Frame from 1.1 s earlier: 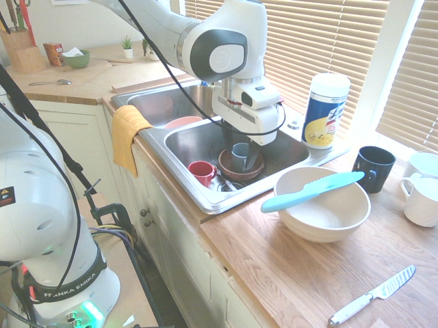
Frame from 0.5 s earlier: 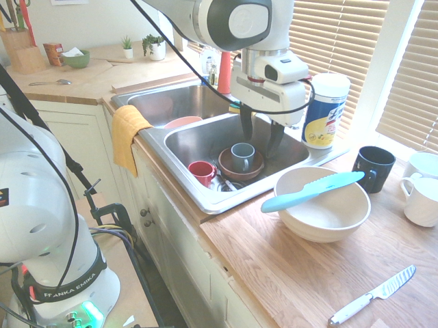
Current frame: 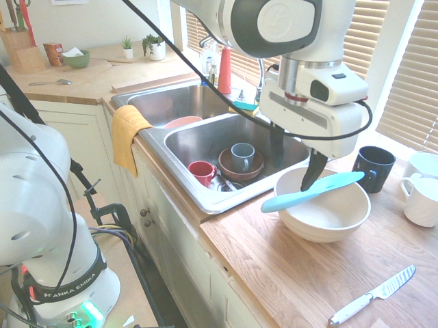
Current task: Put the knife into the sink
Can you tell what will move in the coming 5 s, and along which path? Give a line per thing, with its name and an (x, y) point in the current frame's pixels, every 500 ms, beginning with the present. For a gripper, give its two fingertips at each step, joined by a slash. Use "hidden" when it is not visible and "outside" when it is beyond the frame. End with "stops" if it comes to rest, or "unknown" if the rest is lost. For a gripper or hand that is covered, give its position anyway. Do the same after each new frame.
light blue plastic knife: (312, 191) (312, 191) (313, 191) (315, 191) (316, 189) (319, 183) (331, 156) (277, 109) (246, 138) (244, 155) (245, 167)
gripper: (306, 185)/(279, 164) (318, 209)/(292, 185) (323, 216)/(296, 191) (320, 208)/(299, 189) (312, 198)/(302, 190) (312, 192)/(307, 188) (324, 159)/(319, 155) (274, 114)/(269, 112) (243, 143)/(239, 140) (238, 160)/(234, 158) (245, 170)/(242, 168)

